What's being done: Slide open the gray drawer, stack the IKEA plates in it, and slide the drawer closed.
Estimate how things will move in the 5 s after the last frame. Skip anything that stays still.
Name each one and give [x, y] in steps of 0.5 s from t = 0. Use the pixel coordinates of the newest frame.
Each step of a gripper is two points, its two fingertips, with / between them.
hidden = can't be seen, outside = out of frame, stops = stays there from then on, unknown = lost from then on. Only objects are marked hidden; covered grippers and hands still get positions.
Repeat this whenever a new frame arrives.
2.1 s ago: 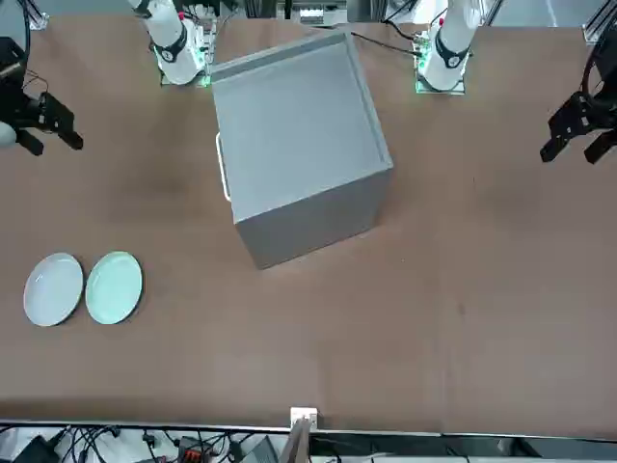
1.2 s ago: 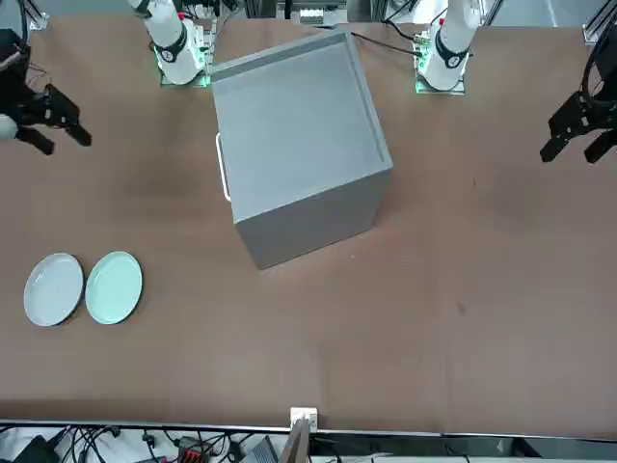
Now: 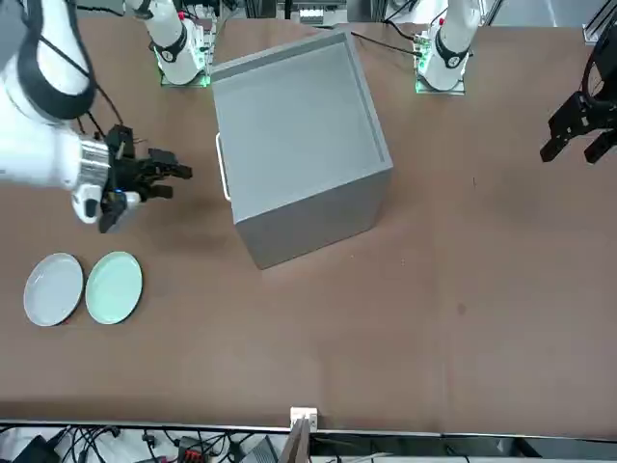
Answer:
gray wooden drawer: [282, 157] [282, 157] [282, 157] [282, 157] [282, 157] [282, 157] [274, 160] [266, 163] [252, 167] [233, 173] [213, 178]
left gripper: [192, 174]/[173, 193] [214, 180]/[194, 199] [220, 178]/[201, 195] [226, 176]/[206, 191] [231, 175]/[214, 191] [230, 175]/[216, 190] [223, 178]/[209, 195] [216, 182]/[202, 200] [202, 184]/[189, 204] [181, 186]/[169, 207] [160, 187]/[150, 210]

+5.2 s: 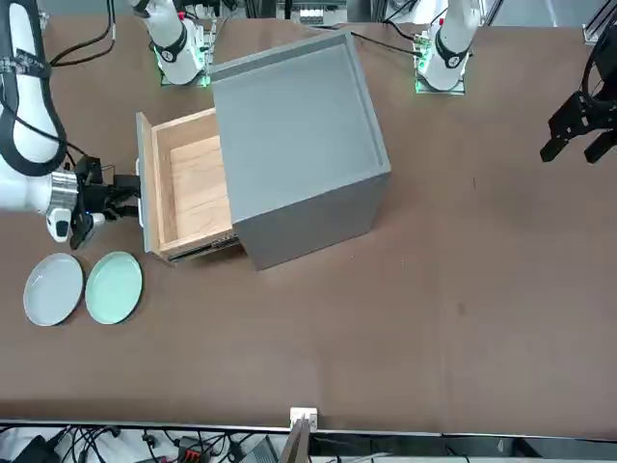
light green plate: [114, 287] [114, 287] [114, 287] [114, 287] [114, 287] [114, 287] [114, 287] [114, 287] [114, 288] [113, 289] [99, 273]
left gripper: [149, 188]/[140, 211] [128, 196]/[116, 215] [106, 204]/[93, 220] [89, 218]/[77, 226] [88, 245]/[80, 239] [98, 259]/[89, 247] [107, 266]/[100, 255] [107, 271]/[100, 260] [106, 270]/[102, 264] [103, 270]/[100, 266] [86, 254]/[83, 252]

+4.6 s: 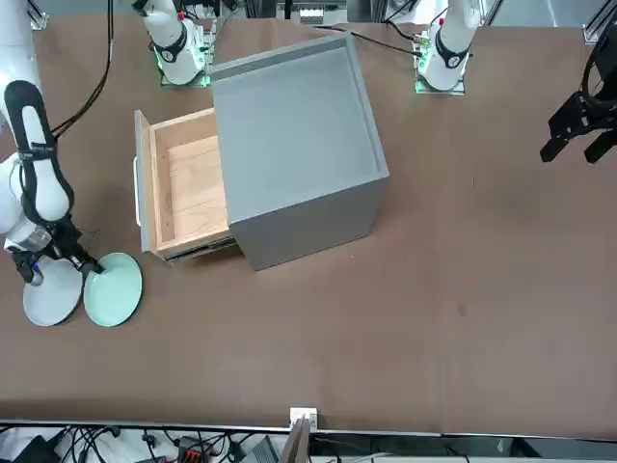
light green plate: [113, 289] [95, 267] [77, 245] [65, 206] [113, 178] [159, 164] [182, 160] [198, 166] [202, 177] stops
left gripper: [102, 270]/[99, 266] [81, 249]/[78, 247] [60, 228]/[57, 228] [45, 190]/[42, 191] [90, 169]/[87, 171] [134, 160]/[131, 162] [157, 158]/[154, 162] [173, 158]/[170, 162] [171, 163]/[162, 157] [126, 176]/[116, 167] [70, 209]/[61, 204]

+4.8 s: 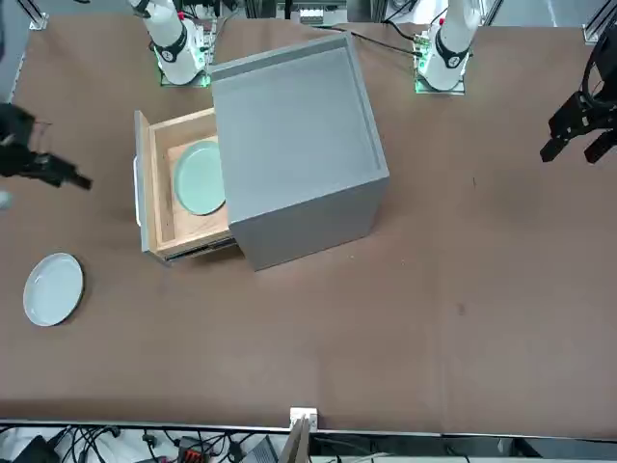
white plate: [53, 289] [53, 289] [53, 289] [53, 289] [53, 289] [53, 289] [52, 288] [54, 286] [57, 281] [51, 273] [53, 245]
left gripper: [92, 185]/[79, 175] [48, 233]/[42, 232] [39, 253]/[29, 245] [43, 261]/[32, 249] [47, 262]/[38, 250] [50, 263]/[42, 253] [52, 264]/[46, 257] [53, 264]/[49, 259] [48, 263]/[44, 259] [35, 256]/[32, 253] [35, 234]/[31, 233]

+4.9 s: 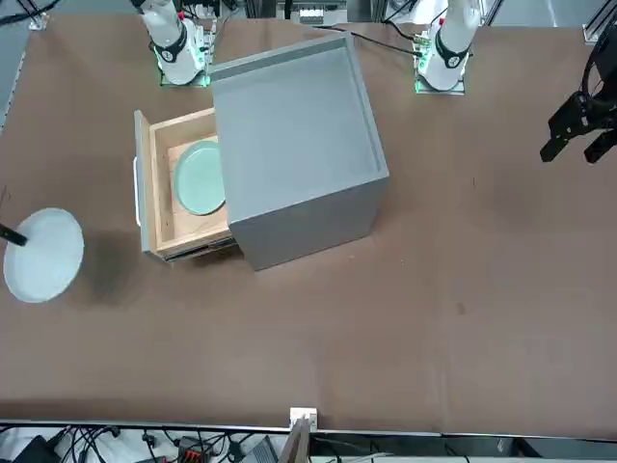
gray wooden drawer: [201, 180] [201, 180] [201, 180] [201, 180] [201, 180] [201, 180] [201, 180] [201, 180] [201, 180] [206, 179] [218, 175]
white plate: [43, 255] [82, 217] [123, 189] [160, 177] [177, 180] [195, 182] [202, 180] [202, 177] [202, 177] [208, 176] [220, 172]
left gripper: [26, 241]/[22, 240] [61, 212]/[58, 212] [99, 191]/[95, 192] [133, 182]/[129, 183] [151, 182]/[145, 178] [168, 182]/[160, 173] [160, 185]/[152, 173] [121, 194]/[112, 182] [105, 208]/[96, 197] [124, 216]/[117, 205] [147, 214]/[141, 203]

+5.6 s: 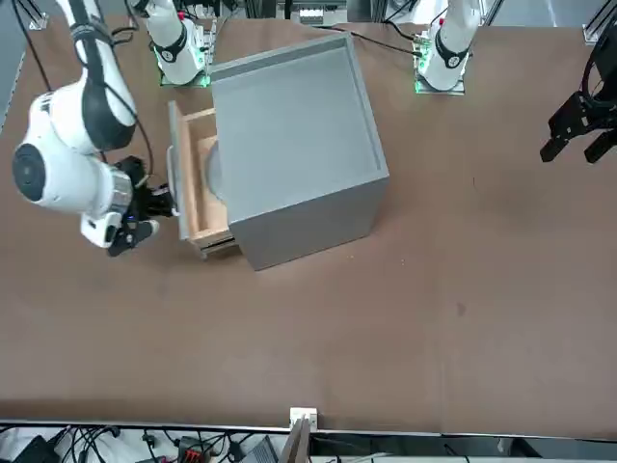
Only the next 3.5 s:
gray wooden drawer: [233, 171] [255, 164] [273, 159] [275, 158] stops
left gripper: [176, 212]/[173, 201] [201, 205]/[196, 193] [220, 200]/[214, 188] [222, 200]/[217, 189] [225, 200]/[220, 189] [194, 197]/[179, 190] [151, 194]/[124, 192] [109, 191]/[69, 193]

